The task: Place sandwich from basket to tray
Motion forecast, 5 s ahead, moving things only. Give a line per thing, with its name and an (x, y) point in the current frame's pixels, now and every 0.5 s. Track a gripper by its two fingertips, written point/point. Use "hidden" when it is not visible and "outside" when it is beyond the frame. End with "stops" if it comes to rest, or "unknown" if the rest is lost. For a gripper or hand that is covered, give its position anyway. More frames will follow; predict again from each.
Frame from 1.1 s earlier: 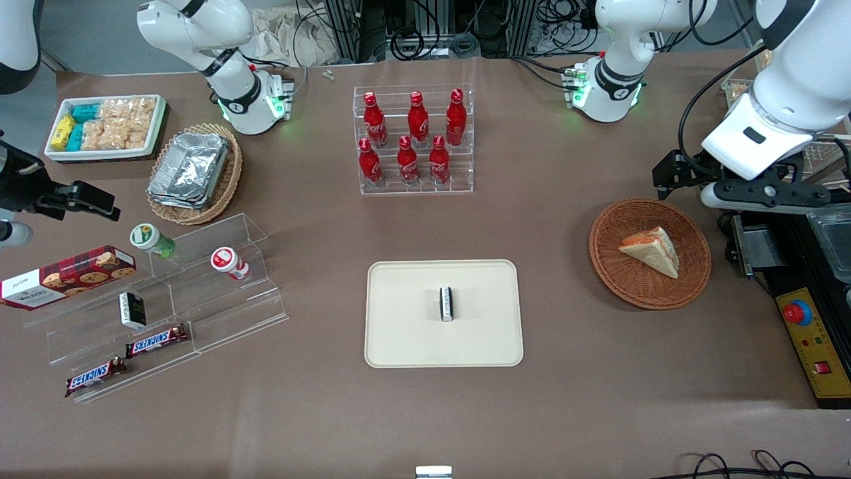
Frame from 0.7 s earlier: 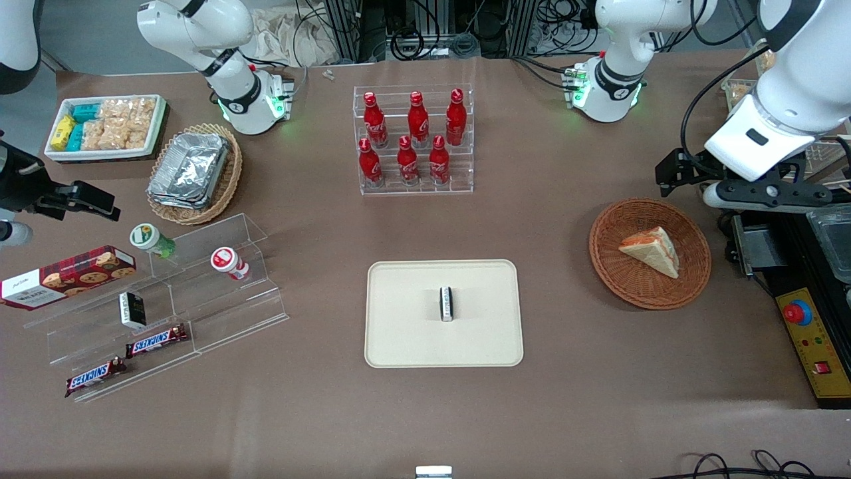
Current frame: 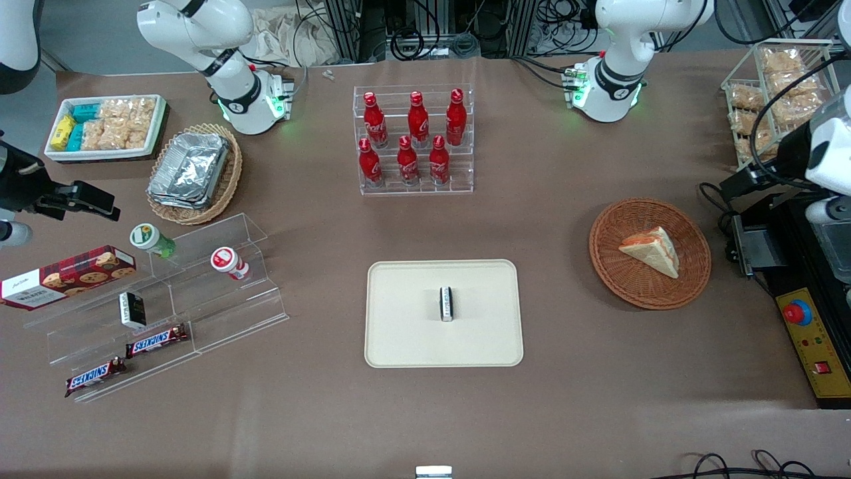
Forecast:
triangular sandwich: (652, 250) (652, 250) (652, 250) (652, 250) (652, 250) (652, 250) (652, 250) (658, 251) (668, 253) (636, 254) (570, 271)
gripper: (725, 199)/(775, 182) (720, 213)/(754, 185) (687, 236)/(707, 205) (675, 248)/(692, 216) (662, 260)/(677, 229) (652, 261)/(665, 229) (651, 259)/(664, 227) (648, 257)/(658, 233) (666, 253)/(673, 242) (632, 246)/(640, 242) (565, 252)/(574, 251)

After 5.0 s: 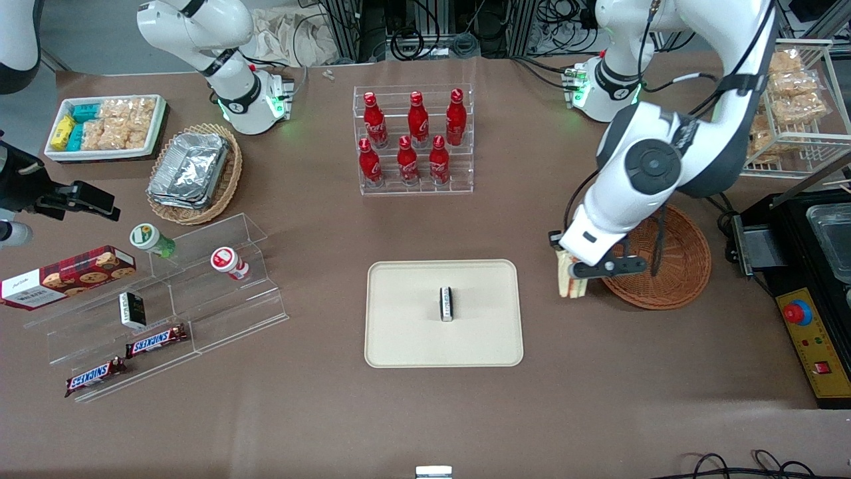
triangular sandwich: (570, 271) (549, 281) (528, 291) (506, 300) stops
gripper: (565, 252)/(574, 251) (526, 277)/(534, 277) (506, 285)/(514, 285) (503, 292)/(512, 292) (490, 294)/(522, 292) (498, 293)/(537, 286) (546, 260)/(592, 256) (655, 239)/(705, 234) (687, 210)/(738, 205) (687, 198)/(737, 191) (689, 201)/(740, 193)

